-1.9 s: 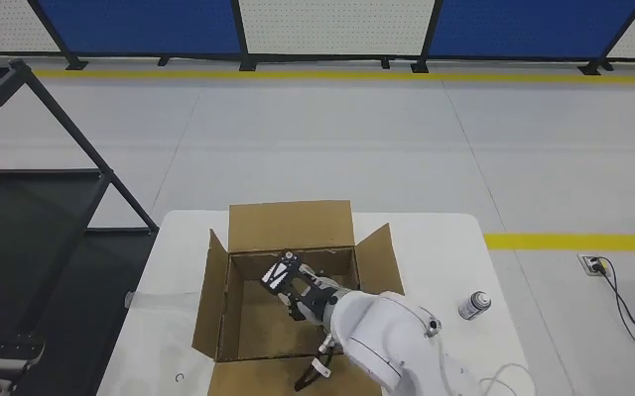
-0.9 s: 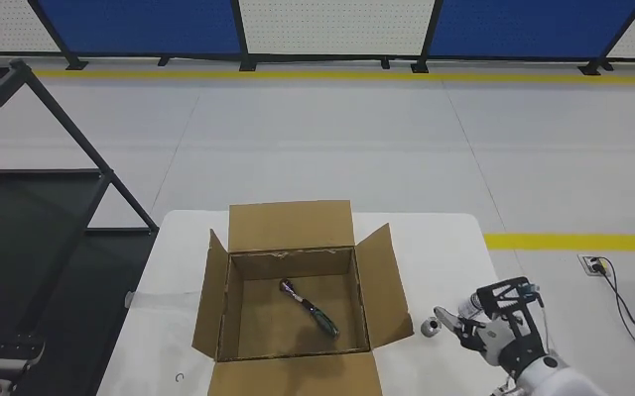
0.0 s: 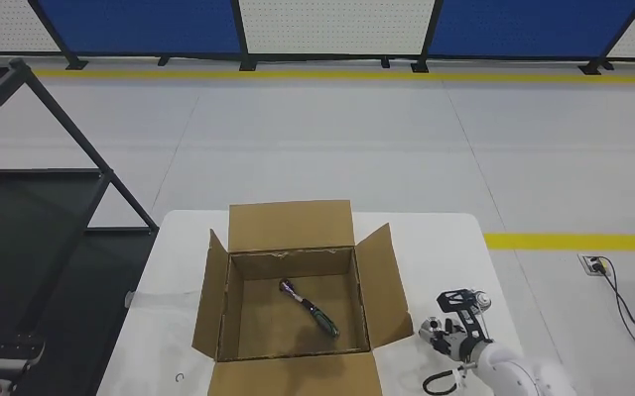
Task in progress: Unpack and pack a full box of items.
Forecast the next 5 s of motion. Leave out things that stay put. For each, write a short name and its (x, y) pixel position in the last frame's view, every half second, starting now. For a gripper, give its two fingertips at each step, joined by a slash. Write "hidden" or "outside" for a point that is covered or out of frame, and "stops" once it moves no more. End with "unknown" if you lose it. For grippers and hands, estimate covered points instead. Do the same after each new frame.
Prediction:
silver metal socket: (431, 327) (436, 315) (422, 283) hidden hidden hidden (281, 313) stops
robot's right gripper: (419, 333)/(451, 328) (427, 320)/(437, 319) (434, 279)/(448, 274) (329, 281)/(340, 268) (281, 300)/(289, 289) (279, 317)/(286, 307) (275, 321)/(289, 301) (269, 310)/(285, 288) (289, 294)/(311, 264) (360, 281)/(419, 237) (374, 283)/(441, 240)

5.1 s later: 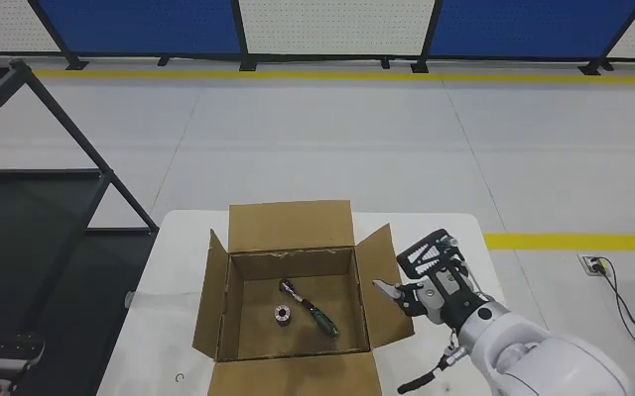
small spray can: (474, 305) (474, 305) (474, 305) (474, 305) (478, 288) (455, 263) (389, 269) (364, 278) (328, 284) (310, 284) (319, 279)
robot's right gripper: (373, 284)/(439, 241) (482, 260)/(552, 257) (478, 312)/(533, 308) (459, 312)/(507, 309) (471, 297)/(484, 296) (461, 249)/(476, 242) (373, 276)/(387, 265) (359, 278)/(373, 267) (309, 296)/(320, 284) (306, 282)/(317, 273) (301, 287)/(330, 267)

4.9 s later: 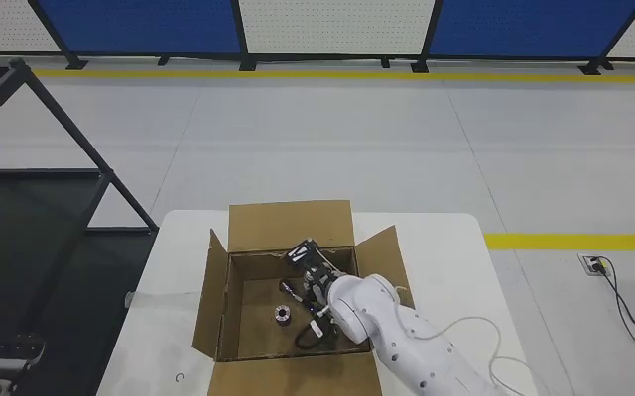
small spray can: (316, 279) (329, 277) stops
robot's left gripper: (26, 335)/outside (26, 335)/outside (26, 335)/outside (62, 344)/(48, 383) (103, 363)/outside (101, 334)/outside (142, 326)/(204, 379) (147, 311)/(211, 358) (151, 300)/(212, 346) (135, 299)/(201, 343) (150, 305)/(209, 357)
robot's right gripper: (304, 286)/(327, 269) (300, 292)/(341, 264) (296, 292)/(347, 257) (309, 310)/(361, 255) (362, 314)/(408, 261) (367, 313)/(412, 264) (377, 314)/(421, 270) (381, 311)/(424, 269) (382, 312)/(424, 272) (378, 320)/(418, 275) (369, 323)/(398, 281)

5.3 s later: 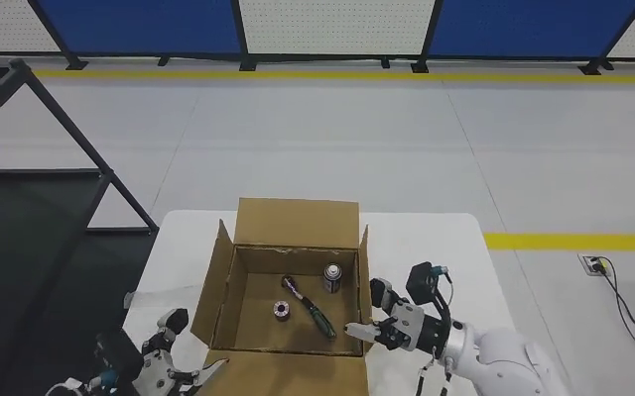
robot's left gripper: (180, 307)/(229, 365) (189, 297)/(233, 354) (215, 299)/(251, 353) (243, 309)/(276, 359) (244, 307)/(278, 352) (216, 289)/(248, 338) (104, 327)/outside (51, 345)/outside (123, 391)/outside outside outside
robot's right gripper: (346, 330)/(371, 285) (319, 314)/(341, 282) (312, 302)/(335, 278) (311, 317)/(333, 287) (310, 321)/(331, 287) (316, 305)/(337, 273) (341, 264)/(362, 246) (352, 247)/(375, 237) (365, 227)/(381, 227) (366, 225)/(384, 229) (362, 222)/(374, 232)

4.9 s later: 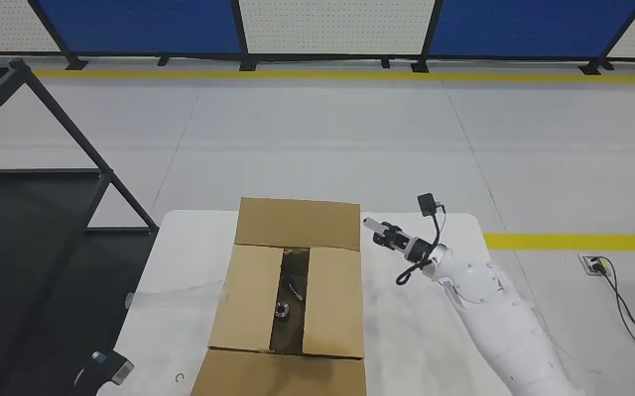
robot's left gripper: outside outside (204, 394)/(176, 391) (204, 374)/(162, 373) (206, 367)/(164, 362) (221, 328)/(185, 296) (223, 320)/(189, 278) (227, 299)/(193, 249) (227, 295)/(193, 246) (230, 294)/(196, 245) (225, 285)/(184, 239)
robot's right gripper: (365, 221)/(378, 231) (350, 223)/(356, 231) (357, 223)/(352, 224) (350, 238)/(346, 231) (356, 256)/(348, 242) (357, 266)/(351, 253) (354, 268)/(350, 258) (353, 263)/(345, 274) (352, 262)/(348, 274) (352, 258)/(345, 285) (346, 264)/(347, 296)

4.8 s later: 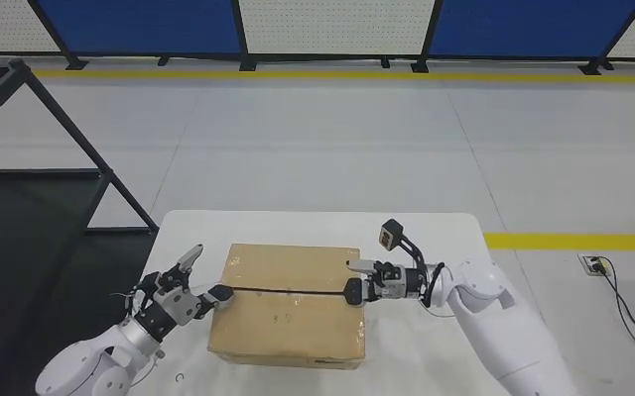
clear packing tape strip: (174, 298) (174, 298) (174, 298) (174, 298) (173, 298) (173, 299) (160, 282) (164, 272) (164, 270) (163, 267) (174, 262)
robot's left gripper: (231, 292)/(197, 243) (183, 273)/(119, 236) (165, 299)/(102, 264) (177, 318)/(133, 281) (195, 317)/(162, 283) (204, 298)/(174, 266) (183, 273)/(139, 250) (160, 258)/(105, 241) (141, 258)/(84, 245) (139, 252)/(80, 238) (147, 242)/(83, 234)

